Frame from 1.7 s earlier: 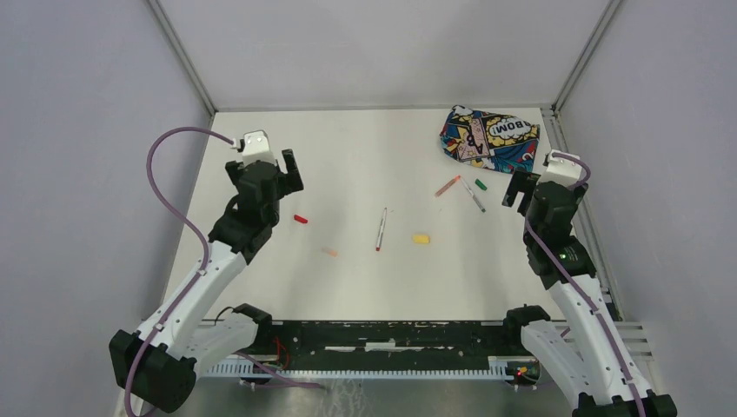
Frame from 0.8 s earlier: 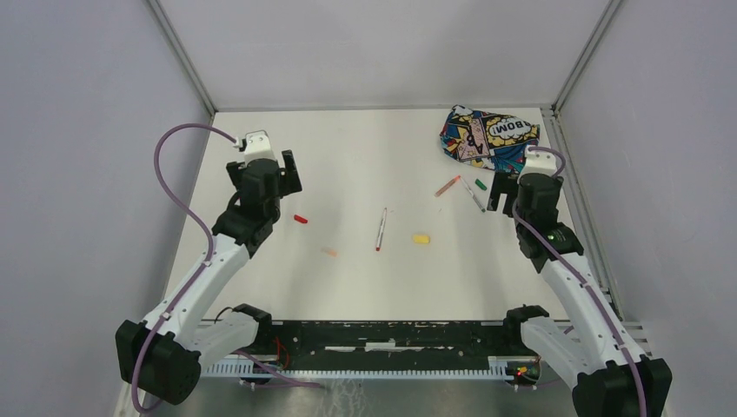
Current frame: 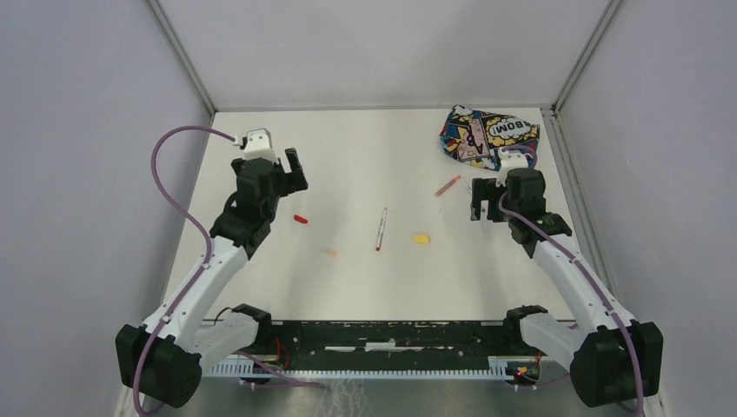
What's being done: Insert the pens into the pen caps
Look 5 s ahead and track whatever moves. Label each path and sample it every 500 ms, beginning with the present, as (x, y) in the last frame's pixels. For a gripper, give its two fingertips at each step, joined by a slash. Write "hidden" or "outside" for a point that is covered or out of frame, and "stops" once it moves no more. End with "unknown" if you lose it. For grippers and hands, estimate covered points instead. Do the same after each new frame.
white pen with red tip: (381, 229) (381, 229) (381, 229) (381, 229) (381, 229) (381, 229) (381, 229) (381, 228) (393, 217) (415, 198) (421, 197)
robot's left gripper: (265, 173)/(298, 166) (273, 170)/(305, 164) (271, 183)/(302, 175) (290, 187)/(321, 181) (349, 211)/(376, 213) (378, 221)/(394, 225) (379, 224)/(386, 227) (382, 225)/(383, 225) (395, 214)/(396, 214) (419, 194)/(421, 194) (423, 197)/(424, 197)
robot's right gripper: (473, 205)/(507, 202) (474, 207)/(507, 205) (472, 210)/(505, 210) (465, 214)/(497, 213) (459, 219)/(489, 218) (457, 223)/(487, 222) (457, 224)/(487, 223) (457, 224)/(486, 223) (444, 222)/(467, 225) (421, 216)/(436, 216) (412, 216)/(419, 217)

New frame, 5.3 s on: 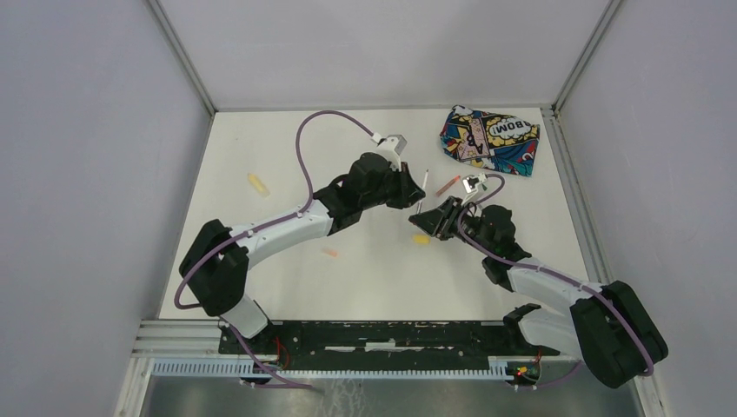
white pen with red tip: (421, 196) (420, 194) (419, 190) (419, 188) (412, 186) (381, 176) (333, 176) (286, 176) (259, 180) (256, 184) (256, 186)
robot's left gripper: (423, 194)/(424, 194) (420, 194)/(428, 195) (423, 196)/(428, 197) (425, 197)/(428, 198) (422, 198)/(424, 199) (378, 175)/(380, 175) (298, 165)/(300, 164) (280, 178)/(282, 177) (270, 184)/(272, 183) (267, 187)/(270, 187) (268, 191)/(271, 190)
robot's right gripper: (410, 217)/(414, 217) (410, 216)/(410, 216) (409, 213)/(409, 213) (408, 209)/(408, 209) (406, 212)/(410, 211) (407, 211)/(420, 206) (409, 211)/(425, 203) (361, 214)/(376, 202) (308, 217)/(320, 202) (296, 219)/(305, 207) (296, 223)/(300, 216)

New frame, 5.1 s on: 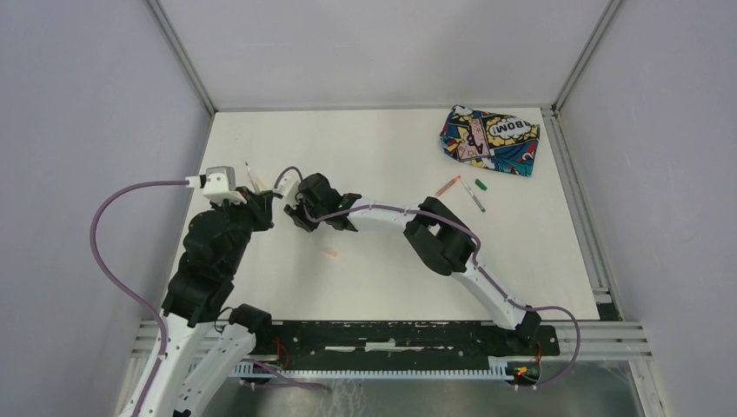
white pen with red tip: (256, 187) (254, 188) (267, 190) (277, 187) (288, 184) (287, 184) (284, 183) (277, 180) (276, 181) (284, 181) (307, 181)
red pen cap: hidden hidden (371, 225) hidden hidden hidden hidden hidden hidden (416, 254) (417, 228)
robot's left gripper: (268, 191)/(270, 190) (266, 193)/(268, 192) (273, 196)/(276, 196) (289, 191)/(291, 190) (294, 189)/(296, 189) (293, 188)/(295, 188) (292, 188)/(295, 188) (283, 183)/(286, 183) (281, 183)/(283, 182) (288, 185)/(290, 184) (314, 185)/(316, 186)
robot's right gripper: (297, 222)/(300, 217) (308, 218)/(310, 216) (369, 222)/(370, 220) (401, 254)/(402, 252) (408, 262)/(412, 257) (409, 263)/(413, 256) (410, 262)/(414, 255) (412, 261)/(417, 255) (413, 262)/(417, 255) (416, 257)/(417, 256) (418, 232)/(418, 232)

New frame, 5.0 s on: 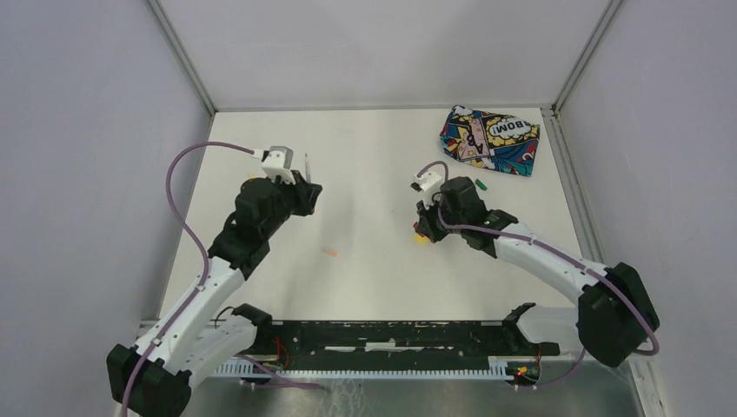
white pen with red tip: (309, 181) (371, 191) (394, 192) (406, 191) (410, 194) stops
red pen cap: (417, 227) (433, 191) (441, 173) (446, 159) (440, 157) (433, 159) (430, 160) (429, 162) (429, 163) (426, 167) (422, 175)
robot's left gripper: (318, 186)/(320, 186) (385, 200)/(386, 201) (411, 185)/(413, 187) (418, 194)/(419, 195) (421, 203)/(422, 205) stops
robot's right gripper: (418, 228)/(418, 228) (435, 187)/(435, 187) (439, 170)/(439, 170) (448, 155)/(448, 155) (440, 153)/(440, 153) (434, 156)/(434, 156) (432, 158)/(432, 158) (431, 158)/(431, 158) (430, 160)/(430, 160) (427, 164)/(427, 164) (422, 173)/(423, 172)

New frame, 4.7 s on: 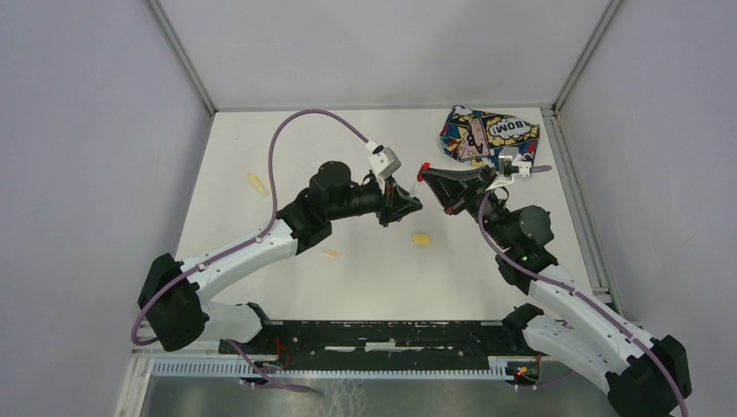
white pen with red tip: (410, 196) (410, 197) (410, 196) (410, 196) (410, 197) (410, 198) (410, 207) (414, 211) (414, 216) (414, 216) (416, 203)
red pen cap: (423, 172) (421, 176) (421, 174) (421, 174) (421, 176) (420, 179) (422, 189) (429, 194) (429, 199) (428, 198) (428, 185)
robot's left gripper: (421, 203)/(422, 205) (420, 204)/(422, 205) (420, 203)/(421, 205) (420, 203)/(421, 205) (420, 203)/(422, 205) (420, 204)/(421, 206) (417, 214)/(418, 215) (423, 216)/(424, 217) (420, 224)/(421, 226) (422, 220)/(423, 222) (426, 205)/(427, 207)
robot's right gripper: (423, 170)/(423, 170) (418, 180)/(421, 177) (418, 184)/(429, 174) (417, 169)/(429, 161) (416, 163)/(425, 157) (419, 162)/(419, 162) (420, 177)/(420, 177) (429, 182)/(429, 182) (427, 194)/(427, 194) (426, 185)/(426, 185) (418, 192)/(424, 186)

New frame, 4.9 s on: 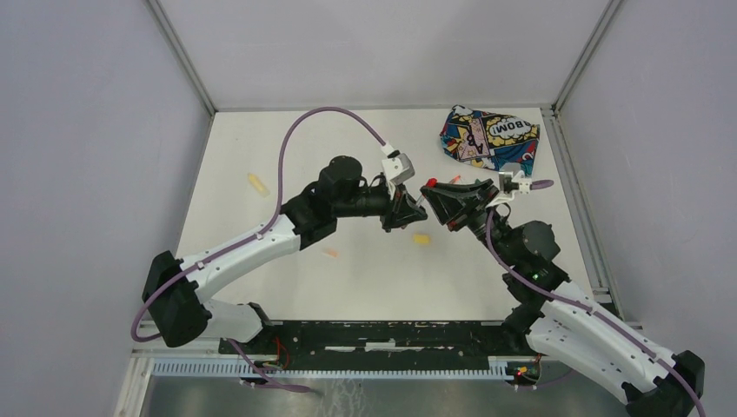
white pen with red tip: (417, 205) (412, 194) (391, 198) (364, 210) (357, 213) stops
red pen cap: (428, 187) (423, 174) hidden hidden hidden hidden hidden hidden (363, 200) stops
robot's left gripper: (426, 211)/(427, 214) (426, 197)/(427, 200) (396, 202)/(398, 203) (359, 218)/(361, 219) (353, 218)/(355, 219) (353, 218)/(356, 219) (349, 208)/(361, 211) (354, 184)/(366, 187) stops
robot's right gripper: (422, 186)/(427, 182) (417, 200)/(426, 193) (428, 213)/(443, 207) (424, 240)/(441, 232) (419, 251)/(436, 241) (423, 246)/(442, 236) (430, 229)/(452, 222) (440, 187)/(465, 189) (441, 180)/(461, 186) (440, 181)/(455, 186) (444, 184)/(452, 186)

